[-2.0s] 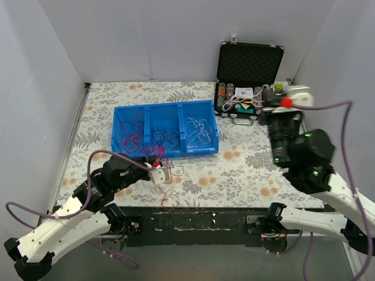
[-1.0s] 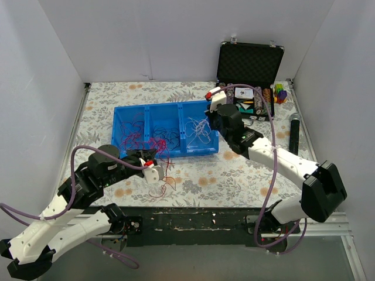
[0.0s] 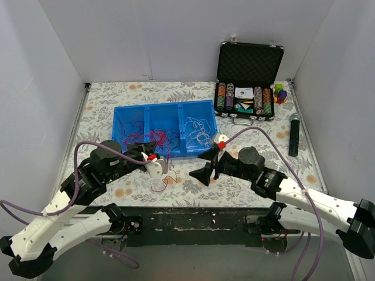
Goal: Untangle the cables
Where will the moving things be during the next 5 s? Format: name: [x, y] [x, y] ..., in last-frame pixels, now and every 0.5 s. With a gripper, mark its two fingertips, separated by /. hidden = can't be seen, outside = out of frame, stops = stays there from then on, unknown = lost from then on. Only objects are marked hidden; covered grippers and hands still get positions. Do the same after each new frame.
red cable: [158, 139] [157, 137] [145, 124] [128, 111] [115, 101] [83, 88] [112, 107] [137, 156] [128, 165] [126, 162] [129, 150]
red cable: [165, 177] [165, 176] [178, 175] [195, 173] [213, 172] [226, 180] [229, 184] stops
robot's left gripper: [157, 142]/[157, 144] [156, 139]/[156, 141] [148, 130]/[149, 131] [122, 113]/[123, 114] [110, 103]/[111, 104] [87, 89]/[89, 89] [109, 104]/[113, 106] [139, 136]/[143, 140] [118, 130]/[120, 130] [132, 116]/[133, 117] [134, 104]/[135, 105]
robot's right gripper: [189, 172]/[197, 156] [171, 181]/[177, 166] [177, 166]/[177, 166] [213, 168]/[213, 168] [231, 172]/[231, 172] [241, 172]/[241, 172] [241, 169]/[241, 169] [238, 166]/[238, 166] stops

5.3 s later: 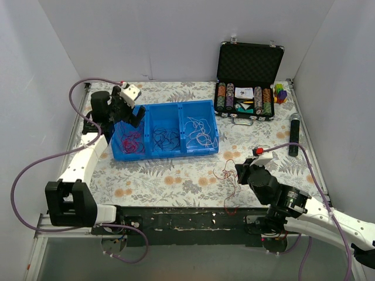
red cable: [228, 183] [226, 183] [223, 183] [217, 183] [214, 182] stops
robot's left gripper: [128, 100]/[145, 114] [129, 79]/[148, 89] [126, 117]/[145, 123] [128, 107]/[148, 111] [127, 106]/[147, 110] [127, 104]/[146, 106] [126, 104]/[146, 106] [125, 104]/[145, 106] [130, 104]/[149, 108] stops
robot's right gripper: [236, 165]/[236, 165] [234, 165]/[234, 165] [230, 165]/[230, 165] [201, 166]/[210, 160] [166, 161]/[177, 146] [128, 152]/[134, 135] [126, 134]/[129, 126] [124, 140]/[125, 131] [124, 143]/[124, 136] [124, 141]/[124, 130] [121, 137]/[121, 132]

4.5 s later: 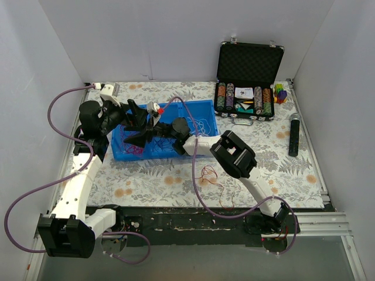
red cable: [134, 145] [134, 145] [134, 145] [132, 144] [130, 145] [133, 147] [133, 162] [134, 180] [136, 184] stops
robot's left gripper: [131, 106]/[150, 110] [129, 105]/[148, 109] [124, 100]/[145, 104] [114, 87]/[137, 93] [108, 85]/[133, 90] [111, 88]/[136, 99] [76, 66]/[108, 66] [73, 64]/[101, 63] [86, 77]/[117, 81] [124, 129]/[134, 139] [132, 170]/[138, 187]
robot's right gripper: [124, 140]/[124, 129] [121, 137]/[121, 133] [121, 133]/[121, 133] [118, 126]/[118, 126] [124, 135]/[124, 135] [132, 142]/[132, 142] [137, 147]/[137, 147] [141, 152]/[141, 152] [133, 152]/[138, 141] [166, 166]/[173, 153] [184, 159]/[195, 146]

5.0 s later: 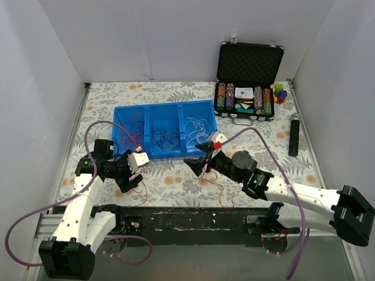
red cable: [136, 184] [136, 185] [135, 183] [127, 151] [123, 124] [132, 136] stops
red cable: [213, 182] [213, 182] [213, 182] [213, 182] [213, 182] [213, 182] [209, 180] [195, 174] [172, 164] [127, 142] [123, 124]
robot's left gripper: [132, 170]/[138, 186] [134, 177]/[138, 193] [137, 179]/[137, 180] [132, 144]/[133, 145] [123, 118]/[124, 119] [122, 113]/[135, 126] [123, 116]/[138, 134] [122, 125]/[137, 143] [104, 122]/[125, 133] [100, 132]/[122, 143] [101, 134]/[123, 146]
robot's right gripper: [184, 159]/[195, 146] [188, 162]/[198, 150] [190, 161]/[198, 152] [192, 160]/[197, 153] [194, 159]/[199, 154] [195, 161]/[204, 152] [206, 172]/[220, 165] [209, 177]/[214, 174] [175, 152]/[175, 152] [126, 132]/[126, 132] [123, 107]/[123, 107]

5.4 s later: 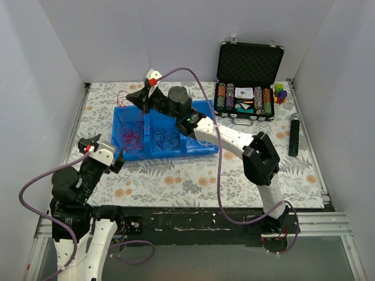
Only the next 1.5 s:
red cable: [125, 113] [126, 124] [130, 129] [134, 131]
robot's left gripper: [101, 134]/[123, 146] [102, 133]/[124, 145] [102, 132]/[126, 145] [100, 114]/[126, 121]
robot's right gripper: [127, 96]/[127, 96] [127, 109]/[127, 109] [132, 125]/[140, 118] [145, 130]/[157, 119]

